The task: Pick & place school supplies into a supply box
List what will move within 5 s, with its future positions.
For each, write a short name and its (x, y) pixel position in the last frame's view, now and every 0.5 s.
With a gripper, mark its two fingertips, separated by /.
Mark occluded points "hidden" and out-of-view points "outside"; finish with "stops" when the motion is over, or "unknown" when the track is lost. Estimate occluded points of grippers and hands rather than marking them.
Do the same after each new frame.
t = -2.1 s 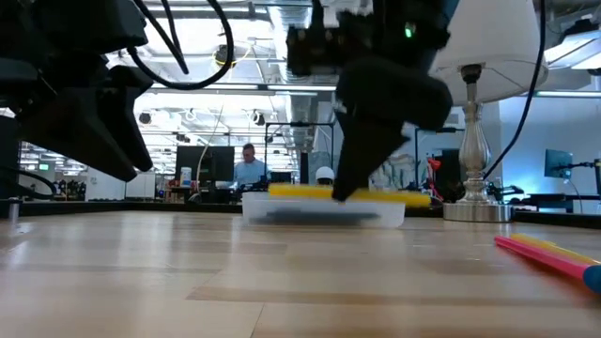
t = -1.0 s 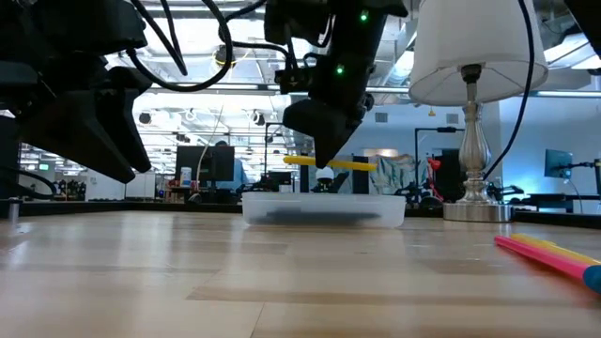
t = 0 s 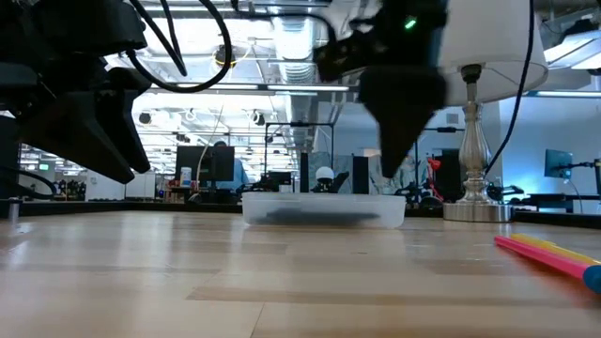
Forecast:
robot's right gripper: (387, 175)/(388, 169) (487, 160)/(475, 153) outside outside outside outside outside outside outside outside outside

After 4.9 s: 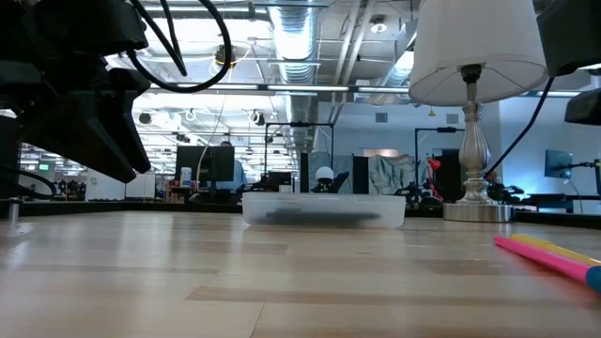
green-handled scissors: hidden hidden hidden (596, 236) (596, 201) (526, 159) (385, 159) (329, 170) hidden hidden hidden
pink pencil with blue eraser: (558, 262) (558, 262) (558, 262) (475, 261) (434, 258) (425, 257) stops
robot's left gripper: (146, 170)/(133, 179) (146, 170)/(133, 179) (146, 170)/(133, 179) (146, 170)/(133, 178) (147, 170)/(133, 178) (147, 170)/(133, 178) (147, 170)/(133, 178) (142, 174)/(127, 182) (133, 179)/(118, 188) stops
robot's right gripper: outside outside outside outside outside (496, 147)/(488, 140) (341, 156)/(341, 150) (289, 160)/(292, 156) (281, 166)/(285, 163) (279, 169)/(285, 165) (286, 165)/(292, 161)

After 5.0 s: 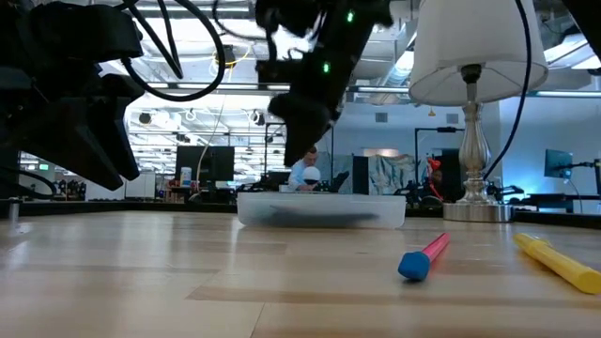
pink pencil with blue eraser: (424, 256) (424, 256) (424, 256) (424, 256) (424, 256) (420, 256) (415, 256) (389, 254) (369, 253) stops
yellow highlighter: (559, 263) (559, 263) (559, 263) (559, 263) (559, 263) (516, 259) (463, 253) (393, 246) (354, 243) (349, 243) (349, 243)
robot's left gripper: (134, 178)/(119, 187) (135, 178)/(120, 186) (153, 165)/(140, 173) (246, 135)/(238, 141) (284, 160)/(274, 167) (278, 168)/(266, 177) (245, 211)/(230, 223) (180, 229)/(158, 240) (144, 220)/(116, 230) (147, 218)/(121, 229) (149, 217)/(122, 228)
robot's right gripper: (286, 165)/(292, 161) (342, 143)/(338, 138) (451, 120)/(438, 115) (591, 102)/(570, 96) outside/(594, 192) (557, 259)/(545, 243) (494, 253)/(487, 239) (389, 239)/(390, 228) (353, 230)/(355, 221) (331, 222)/(338, 217) (324, 223)/(333, 220)

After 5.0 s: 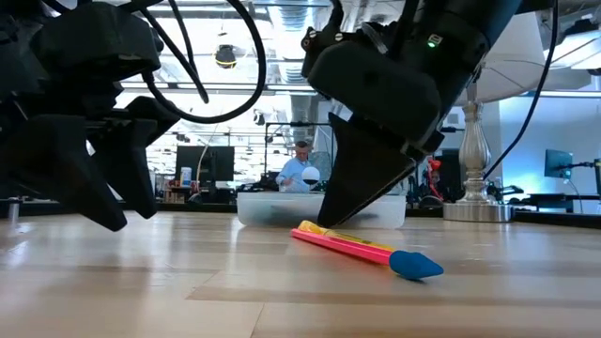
pink pencil with blue eraser: (367, 253) (416, 270) hidden hidden hidden hidden hidden hidden hidden hidden hidden
yellow highlighter: (349, 243) (332, 238) (343, 238) (351, 238) (349, 238) (333, 238) (287, 238) (277, 238) (291, 239) (302, 240) (302, 240)
robot's left gripper: (149, 217)/(122, 228) (149, 217)/(123, 228) (149, 217)/(123, 228) (149, 217)/(123, 228) (149, 217)/(123, 228) (149, 217)/(123, 228) (175, 196)/(152, 205) (201, 189)/(184, 197) (217, 179)/(197, 185) (278, 225)/(265, 234) (283, 222)/(273, 227)
robot's right gripper: (324, 223)/(333, 220) (337, 254)/(345, 248) (354, 259)/(356, 256) (363, 270)/(365, 266) (356, 268)/(357, 264) (338, 252)/(338, 249) (271, 226)/(273, 224) (291, 227)/(292, 223) (349, 155)/(343, 157) (538, 160)/(510, 160) outside

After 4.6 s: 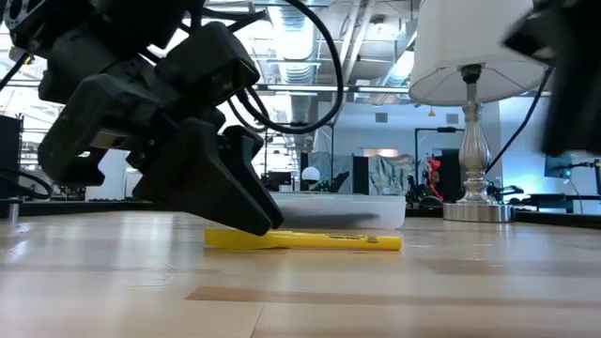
robot's left gripper: (280, 225)/(268, 232) (283, 222)/(272, 227) (280, 226)/(269, 232) (278, 231)/(267, 238) (277, 232)/(266, 238) (269, 241)/(258, 249) (290, 217)/(282, 221) (286, 224)/(279, 229) (277, 235)/(269, 241) (264, 249)/(256, 255) (262, 251)/(256, 255)
robot's right gripper: (585, 154)/(548, 155) outside outside outside outside (537, 212)/(525, 203) (579, 142)/(574, 135) (576, 168)/(574, 158) (551, 161)/(552, 152) stops

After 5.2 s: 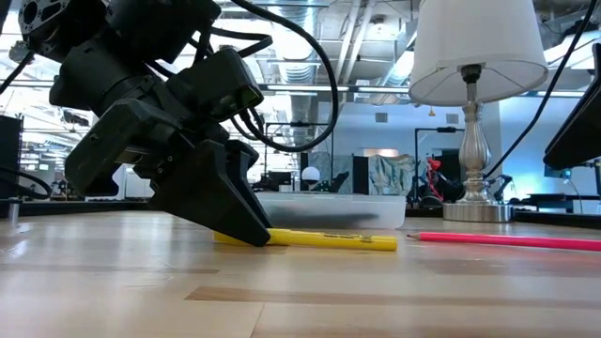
yellow highlighter: (305, 238) (306, 238) (311, 236) (316, 233) (313, 234) (305, 239) (306, 239) (311, 228) (317, 200) (322, 177) (320, 172)
robot's left gripper: (262, 250)/(256, 255) (266, 247)/(260, 251) (278, 235)/(273, 239) (297, 207)/(295, 211) (267, 246)/(261, 250) (261, 252)/(258, 254) (265, 248)/(261, 251) (269, 246)/(265, 249) (280, 228)/(278, 232) (297, 172)/(297, 177) (308, 165)/(309, 169)

